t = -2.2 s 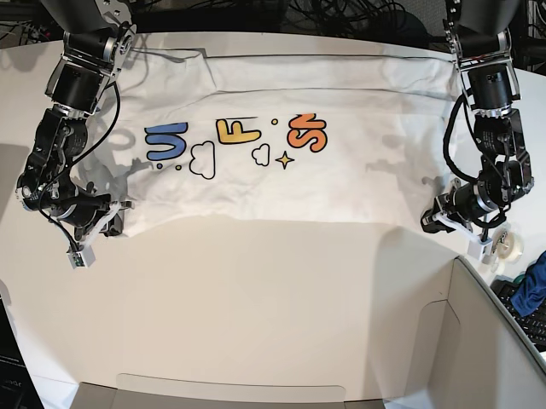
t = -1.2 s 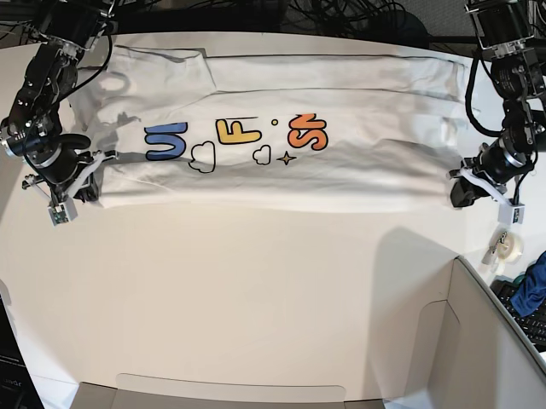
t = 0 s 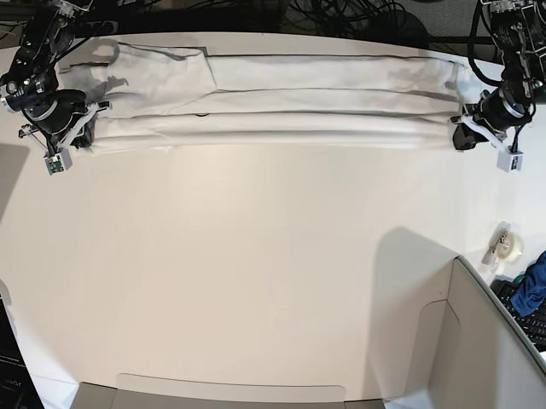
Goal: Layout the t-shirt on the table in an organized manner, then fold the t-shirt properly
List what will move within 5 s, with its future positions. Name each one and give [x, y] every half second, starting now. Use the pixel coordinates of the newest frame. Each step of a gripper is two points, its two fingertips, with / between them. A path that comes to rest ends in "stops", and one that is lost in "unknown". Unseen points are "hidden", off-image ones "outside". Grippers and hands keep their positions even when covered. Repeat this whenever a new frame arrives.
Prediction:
white printed t-shirt: [266, 101] [263, 94] [260, 94] [260, 94] [260, 94] [260, 94] [260, 94] [259, 93] [252, 90] [232, 91] [202, 95]
robot's left gripper: [456, 143]/[456, 143] [458, 131]/[453, 132] [464, 132]/[453, 133] [502, 125]/[493, 134] [477, 113]/[472, 123] [459, 117]/[451, 124] [443, 116]/[435, 123] [422, 111]/[415, 116] [418, 107]/[417, 107] [387, 108]/[386, 107] [286, 110]/[285, 108]
robot's right gripper: [88, 138]/[87, 138] [83, 128]/[82, 129] [85, 127]/[68, 131] [80, 144]/[62, 147] [82, 149]/[63, 153] [83, 149]/[64, 153] [86, 149]/[67, 153] [86, 149]/[67, 153] [87, 149]/[68, 153] [86, 148]/[68, 152] [52, 134]/[33, 135]

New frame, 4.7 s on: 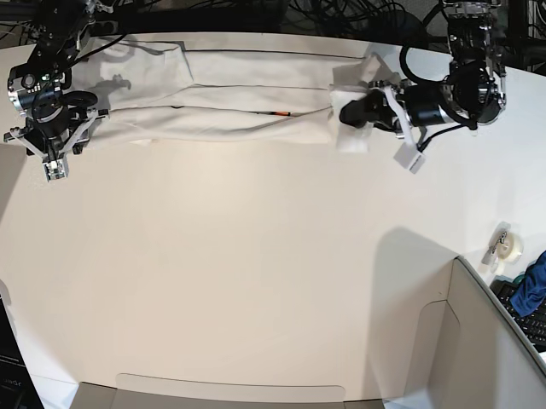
white printed t-shirt: [221, 95] [186, 96] [183, 95] [183, 96] [182, 97] [180, 98] [178, 98] [177, 98] [178, 98] [180, 98] [185, 99]
robot's left gripper: [349, 116]/[347, 115] [256, 107]/[255, 105] [214, 93]/[213, 91] [191, 107]/[190, 105] [189, 122]/[180, 102] [205, 126]/[202, 121] [205, 88]/[204, 87] [170, 77]/[170, 76] [216, 80]/[215, 79] [216, 84]/[215, 83] [225, 99]/[224, 98]
robot's right gripper: [80, 146]/[61, 149] [28, 120]/[10, 119] [27, 108]/[10, 107] [28, 108]/[11, 107] [30, 107]/[12, 106] [30, 107]/[13, 106] [34, 105]/[17, 104] [37, 105]/[20, 103] [37, 122]/[16, 120] [69, 111]/[51, 108] [85, 122]/[70, 118]

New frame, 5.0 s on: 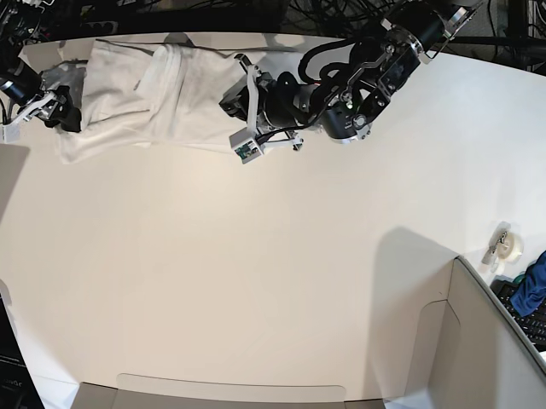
white printed t-shirt: [185, 99] [183, 100] [185, 101] [186, 101] [192, 104] [198, 106] [224, 116] [241, 118] [253, 120] [257, 118] [260, 118]
robot's left gripper: [225, 99]/[224, 98] [228, 94]/[228, 93] [228, 94]/[228, 93] [233, 101]/[232, 100] [322, 98]/[321, 97] [330, 103]/[330, 102] [324, 111]/[323, 110] [324, 110]/[323, 110] [324, 126]/[324, 126] [327, 131]/[326, 131] [329, 136]/[329, 136]
robot's right gripper: [85, 122]/[70, 118] [69, 120]/[54, 115] [80, 122]/[65, 116] [85, 122]/[73, 118] [91, 125]/[89, 124] [95, 135]/[93, 135] [164, 171]/[162, 172] [247, 171]/[245, 173] [275, 146]/[274, 149] [286, 123]/[284, 125] [300, 104]/[283, 134]

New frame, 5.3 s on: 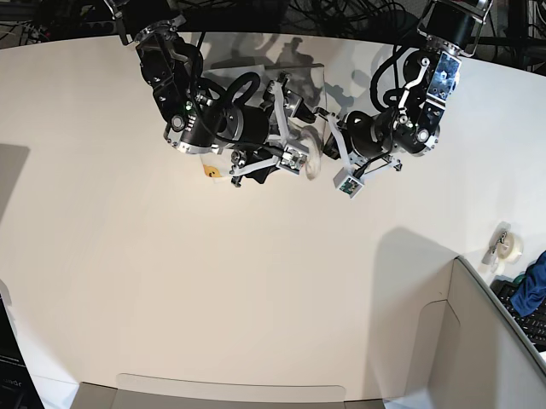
robot's left gripper: [333, 138]/[332, 138] [335, 139]/[334, 139] [333, 139]/[333, 139] [330, 140]/[330, 139] [330, 140]/[330, 140] [327, 140]/[326, 140] [326, 144]/[326, 144] [359, 162]/[359, 162] [393, 139]/[392, 139] [350, 48]/[350, 48] [323, 53]/[323, 53]
robot's right gripper: [305, 116]/[288, 149] [331, 162]/[316, 186] [215, 181]/[215, 181] [254, 131]/[254, 131] [320, 115]/[320, 115] [263, 153]/[263, 153] [277, 108]/[277, 108] [276, 138]/[276, 138] [208, 209]/[208, 209] [211, 227]/[211, 227] [211, 218]/[211, 218]

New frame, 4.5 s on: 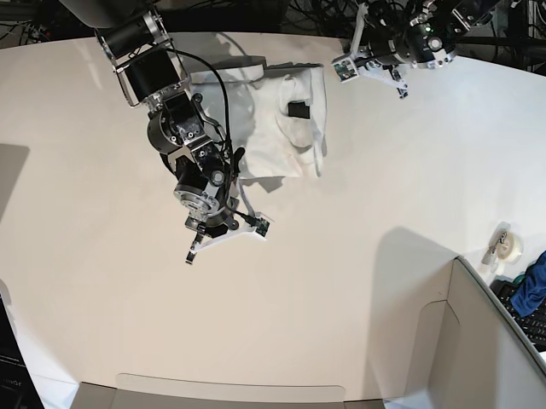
white printed t-shirt: [260, 120] [259, 118] [257, 115] [255, 111] [252, 106] [252, 106] [252, 106] [252, 107] [252, 110] stops
robot's left gripper: [350, 48]/[350, 48] [323, 53]/[323, 53] [305, 67]/[305, 67] [316, 108]/[316, 108] [362, 133]/[362, 132] [367, 85]/[366, 84] [325, 49]/[325, 49] [316, 84]/[316, 84] [309, 109]/[309, 108] [310, 160]/[310, 160] [379, 141]/[378, 141]
robot's right gripper: [211, 227]/[211, 227] [211, 218]/[211, 218] [213, 202]/[213, 202] [172, 194]/[172, 194] [161, 184]/[161, 184] [178, 163]/[178, 163] [167, 162]/[167, 162] [171, 139]/[171, 139] [172, 113]/[172, 113] [179, 111]/[179, 111] [123, 174]/[123, 174]

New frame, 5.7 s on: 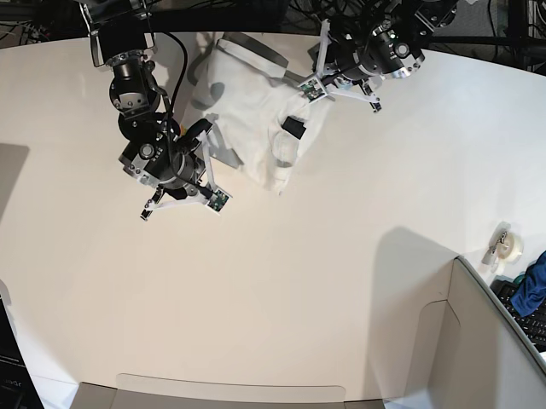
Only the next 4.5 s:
white printed t-shirt: [252, 112] [253, 112] [249, 112] [239, 114] [234, 117] [230, 119] [238, 122] [239, 125] [238, 125] [232, 123]
robot's left gripper: [321, 66]/[320, 66] [308, 81]/[308, 81] [294, 104]/[294, 104] [269, 131]/[268, 131] [302, 169]/[297, 165] [357, 186]/[343, 178] [355, 183]/[341, 174] [357, 175]/[343, 167] [357, 172]/[344, 164] [363, 172]/[350, 164]
robot's right gripper: [188, 179]/[188, 179] [182, 145]/[182, 145] [183, 118]/[183, 118] [172, 99]/[172, 99] [94, 135]/[94, 135] [186, 145]/[186, 145] [247, 142]/[247, 142] [284, 141]/[284, 141] [253, 139]/[253, 139] [215, 120]/[215, 120]

